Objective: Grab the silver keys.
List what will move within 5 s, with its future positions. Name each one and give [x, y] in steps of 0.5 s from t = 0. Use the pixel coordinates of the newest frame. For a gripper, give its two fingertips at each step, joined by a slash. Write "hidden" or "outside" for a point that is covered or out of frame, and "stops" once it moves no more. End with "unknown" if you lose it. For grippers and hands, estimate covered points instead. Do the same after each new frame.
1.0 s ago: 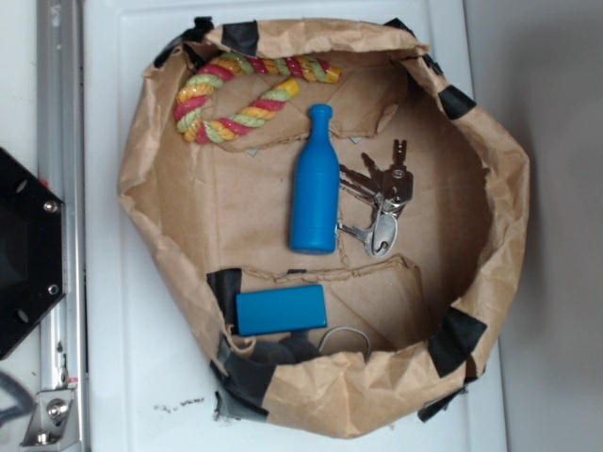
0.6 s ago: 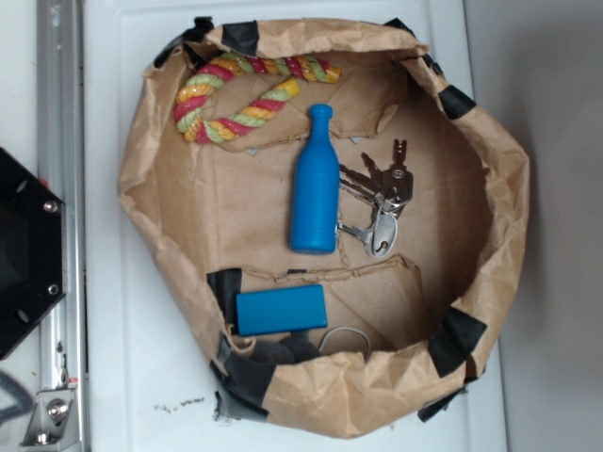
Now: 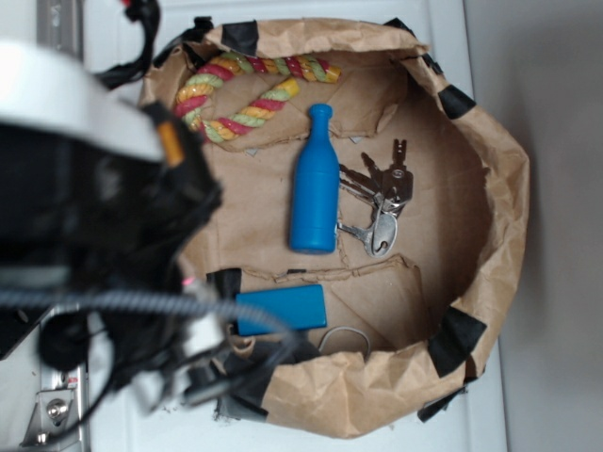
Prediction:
black robot gripper: [184, 193]/[151, 278] [260, 181]/[231, 258] [311, 205]/[287, 268] [327, 195]/[303, 258] [337, 188]/[313, 252] [370, 187]/[343, 246] [400, 186]/[366, 240] [398, 190]/[366, 242] [396, 193]/[366, 245] [390, 203]/[371, 232] [379, 203]/[368, 218]

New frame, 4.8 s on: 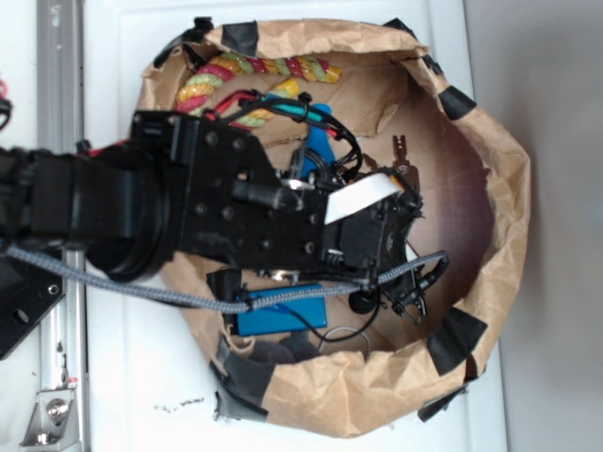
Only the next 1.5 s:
black robot gripper: [386, 209]/[375, 224] [367, 194]/[356, 210] [348, 180]/[338, 196] [329, 165]/[319, 182]

